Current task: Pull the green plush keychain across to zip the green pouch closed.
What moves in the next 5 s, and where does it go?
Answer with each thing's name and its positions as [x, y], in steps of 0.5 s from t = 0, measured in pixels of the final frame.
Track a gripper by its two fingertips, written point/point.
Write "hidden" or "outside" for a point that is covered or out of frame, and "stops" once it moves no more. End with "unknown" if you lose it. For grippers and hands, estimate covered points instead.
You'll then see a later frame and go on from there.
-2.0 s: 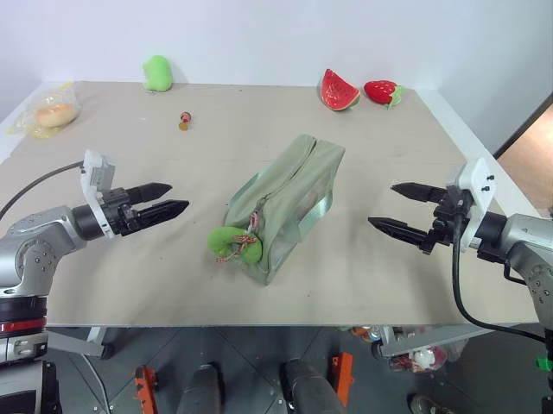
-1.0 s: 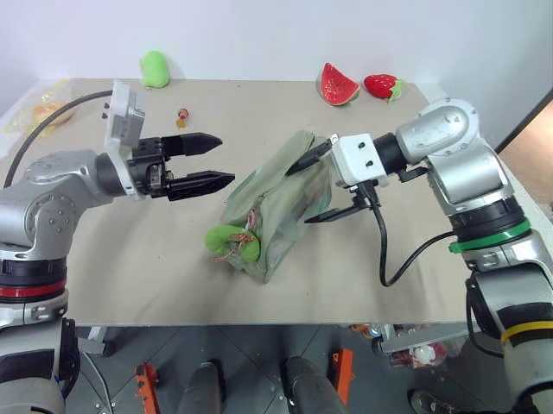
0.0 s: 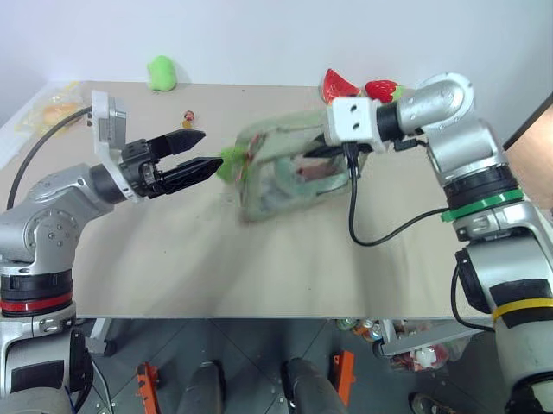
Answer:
green zip pouch: [298, 166] [302, 182] [285, 181] [269, 179] [264, 178] [263, 172] stops
green plush keychain: [232, 165] [229, 171] [211, 163] [194, 156] [188, 155] [191, 145] [188, 145] stops
left gripper: [206, 134]/[223, 160] [200, 135]/[218, 158] [195, 134]/[211, 162] [190, 134]/[205, 166] [191, 128]/[206, 160] [191, 127]/[206, 159] [170, 127]/[185, 152] [156, 125]/[172, 145] [145, 121]/[163, 133] [134, 117]/[154, 121] [158, 147]/[179, 152]
right gripper: [309, 145]/[302, 156] [299, 161]/[295, 169] [280, 163]/[276, 171] [262, 165]/[257, 173] [255, 162]/[251, 170] [255, 145]/[247, 175] [302, 145]/[291, 172] [326, 148]/[314, 170] [324, 153]/[314, 169] [323, 159]/[314, 167] [323, 160]/[314, 168]

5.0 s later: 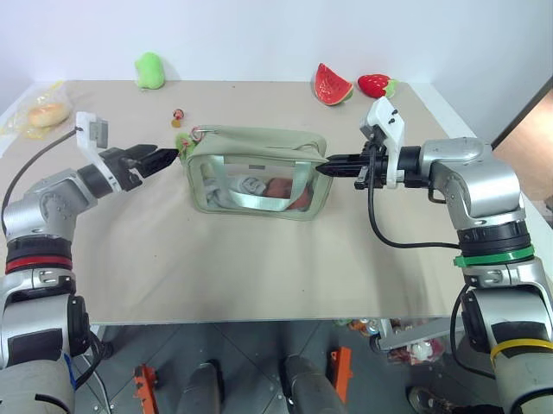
green plush keychain: [186, 146] [186, 146] [188, 145] [186, 141] [200, 135] [224, 126] [248, 117] [252, 108] [260, 101] [251, 135] [256, 128]
left gripper: [158, 147]/[179, 152] [168, 146]/[189, 150] [174, 148]/[193, 152] [180, 145]/[190, 148] [196, 131]/[205, 141] [219, 110]/[231, 130] [243, 89]/[257, 119] [246, 79]/[261, 110] [254, 74]/[270, 103] [250, 111]/[257, 142] [240, 57]/[255, 87]

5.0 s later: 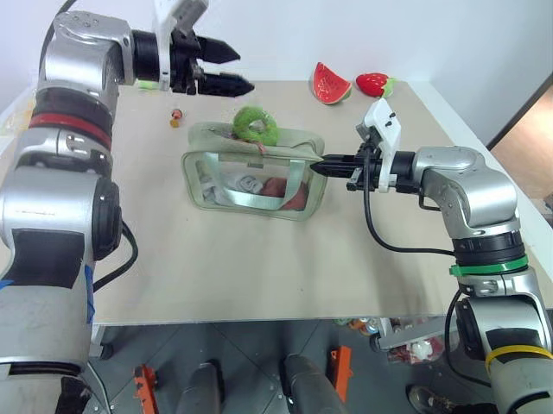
green zip pouch: [254, 171] [252, 171] [252, 171] [254, 172] [258, 174] [262, 176] [266, 177] [268, 179] [270, 181] stops
green plush keychain: [256, 128] [254, 127] [254, 127] [256, 127] [261, 128] [264, 129] [267, 129] [267, 131] [272, 134] [271, 133] [283, 118]
left gripper: [240, 57]/[255, 87] [220, 72]/[232, 101] [180, 130]/[191, 152] [191, 152]/[199, 167] [202, 157]/[206, 161] [205, 160]/[208, 164] [208, 163]/[211, 167] [209, 164]/[212, 167] [213, 165]/[216, 168] stops
right gripper: [318, 158]/[309, 166] [316, 160]/[308, 168] [316, 160]/[308, 168] [318, 160]/[309, 169] [322, 156]/[313, 167] [327, 145]/[314, 161] [331, 133]/[316, 156] [310, 105]/[291, 122] [282, 110]/[264, 129] [274, 116]/[260, 134] [282, 108]/[276, 116]

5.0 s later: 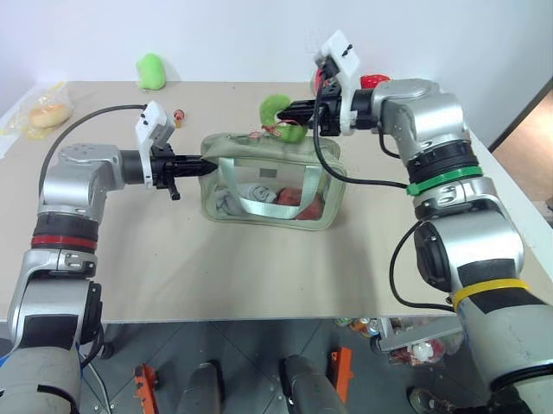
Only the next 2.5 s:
green plush keychain: [283, 118] [377, 127] [389, 160] [356, 216] [365, 204] [347, 212]
left gripper: [215, 164]/[218, 167] [217, 164]/[220, 167] [219, 166]/[221, 169] [217, 169]/[219, 173] [198, 164]/[211, 179] [164, 188]/[170, 190]
right gripper: [282, 108]/[276, 116] [372, 121]/[369, 128] [388, 156]/[385, 162] [348, 208]/[347, 214] [379, 181]/[367, 199] [396, 203]/[382, 208]

